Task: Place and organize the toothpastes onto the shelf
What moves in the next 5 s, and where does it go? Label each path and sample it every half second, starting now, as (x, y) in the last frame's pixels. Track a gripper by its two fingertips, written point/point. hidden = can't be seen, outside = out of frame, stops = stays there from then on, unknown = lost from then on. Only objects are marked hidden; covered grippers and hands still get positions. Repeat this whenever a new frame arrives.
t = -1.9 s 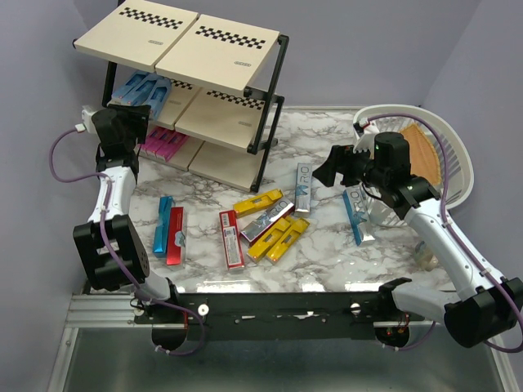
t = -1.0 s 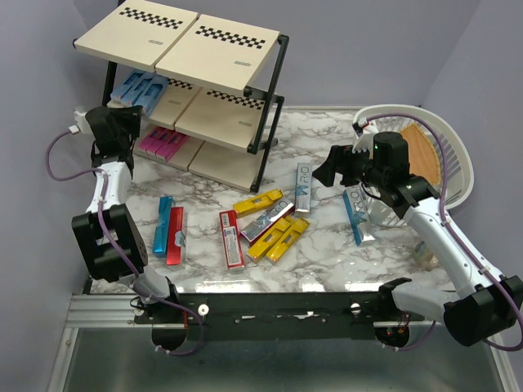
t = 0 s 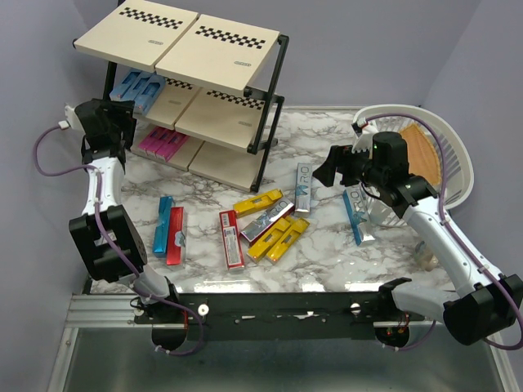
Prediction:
yellow toothpaste box: (288, 239) (288, 239) (288, 239) (288, 239) (288, 239) (288, 239) (288, 239) (288, 240) (292, 243) (285, 228) (275, 211)
robot's left gripper: (130, 119)/(131, 101) (131, 109)/(131, 93) (131, 107)/(132, 91) (117, 115)/(130, 93) (134, 154)/(165, 146) (173, 187)/(203, 191) (182, 189)/(212, 196) (184, 189)/(214, 197) (198, 192)/(225, 203) (226, 201)/(247, 216) (247, 206)/(262, 226)
robot's right gripper: (314, 173)/(336, 169) (314, 173)/(336, 169) (314, 173)/(336, 169) (315, 172)/(338, 170) (313, 184)/(335, 189) (297, 219)/(319, 231) (296, 223)/(314, 237) (296, 224)/(312, 237) (303, 227)/(311, 233) (297, 210)/(305, 216) (290, 190)/(296, 195)

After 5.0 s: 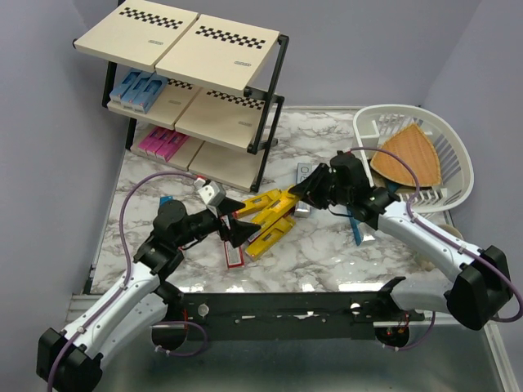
yellow toothpaste box: (275, 211) (271, 199) (270, 195) (262, 189) (248, 168) (235, 130) (241, 119) (243, 117) (241, 119) (246, 120) (249, 121)
robot's left gripper: (246, 205)/(261, 226) (254, 206)/(268, 223) (259, 202)/(267, 210) (256, 204)/(262, 209) (227, 181)/(235, 184) (223, 144)/(233, 146) (230, 125)/(240, 127) (231, 118)/(249, 123) (227, 128)/(244, 133) (235, 127)/(245, 130) (239, 125)/(250, 129)
robot's right gripper: (290, 191)/(296, 196) (285, 181)/(291, 186) (285, 181)/(291, 186) (284, 178)/(293, 186) (290, 166)/(306, 175) (306, 162)/(327, 167) (319, 160)/(342, 162) (320, 165)/(344, 166) stops

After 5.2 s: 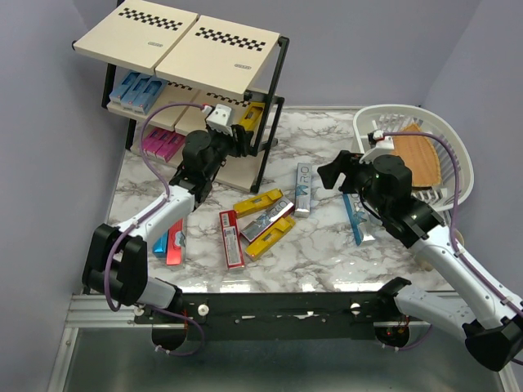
yellow toothpaste box: (257, 203) (257, 203) (257, 203) (257, 203) (258, 203) (259, 203) (258, 198) (255, 192) (243, 176) (218, 149) (210, 125)
robot's left gripper: (236, 125)/(253, 131) (217, 133)/(244, 143) (222, 186)/(245, 200) (228, 190)/(247, 207) (230, 197)/(244, 215) (235, 202)/(245, 216) (240, 205)/(246, 213) (238, 199)/(243, 205) (226, 195)/(232, 202) (199, 171)/(207, 175) (197, 141)/(206, 144)
robot's right gripper: (320, 167)/(344, 168) (317, 170)/(340, 171) (313, 175)/(336, 176) (311, 182)/(334, 181) (311, 183)/(334, 182) (310, 184)/(333, 183) (310, 185)/(333, 184) (311, 185)/(334, 184) (317, 180)/(341, 181) stops

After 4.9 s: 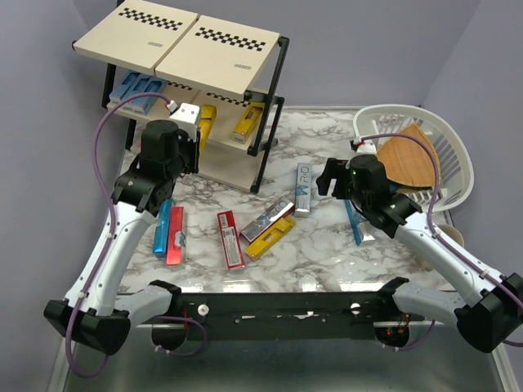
yellow toothpaste box: (204, 127) (226, 118) (229, 118) stops
robot's left gripper: (191, 150)/(200, 152) (211, 131)/(221, 134) (209, 134)/(230, 140) (212, 135)/(226, 139) (219, 130)/(229, 133) (219, 127)/(229, 130) (210, 126)/(230, 132) (198, 117)/(214, 115) (208, 114)/(216, 108) (215, 111)/(221, 106) (221, 110)/(225, 105)

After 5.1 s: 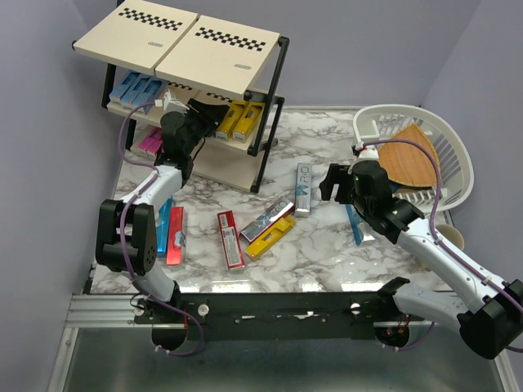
robot's left gripper: (223, 111)/(227, 105) (227, 109)/(232, 103) (231, 107)/(235, 102) (234, 105)/(239, 101) (234, 107)/(242, 102) (211, 119)/(228, 111) (190, 161)/(217, 167) (235, 212)/(257, 228) (255, 240)/(275, 256) (250, 242)/(268, 254) (245, 249)/(263, 260)
robot's right gripper: (322, 184)/(346, 184) (322, 184)/(346, 184) (322, 184)/(346, 184) (322, 184)/(346, 184) (322, 184)/(346, 184) (321, 184)/(345, 185) (316, 191)/(339, 192) (314, 191)/(337, 193) (315, 193)/(338, 195) stops

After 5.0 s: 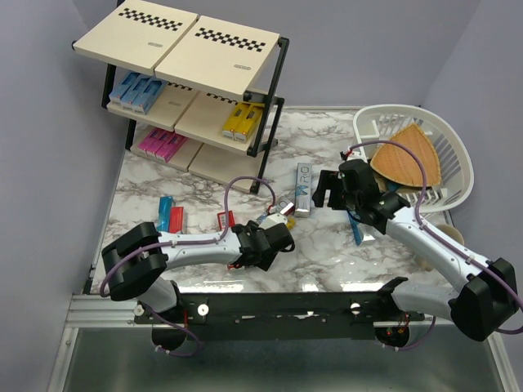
yellow toothpaste box: (273, 238) (272, 226) (269, 207) (266, 189) (232, 159) (198, 128) (210, 114) (213, 114) (215, 115) stops
robot's left gripper: (245, 249)/(263, 260) (251, 251)/(262, 259) (260, 240)/(270, 246) (247, 209)/(258, 215) (202, 183)/(214, 188) (186, 153)/(198, 156) (197, 129)/(208, 133) (196, 123)/(215, 129) (192, 125)/(213, 124) (195, 124)/(208, 120) (204, 119)/(211, 117)
robot's right gripper: (314, 196)/(337, 197) (313, 195)/(337, 196) (320, 188)/(344, 189) (333, 169)/(360, 171) (333, 167)/(360, 168) (334, 167)/(361, 168) (336, 171)/(362, 172) (336, 172)/(362, 172) stops

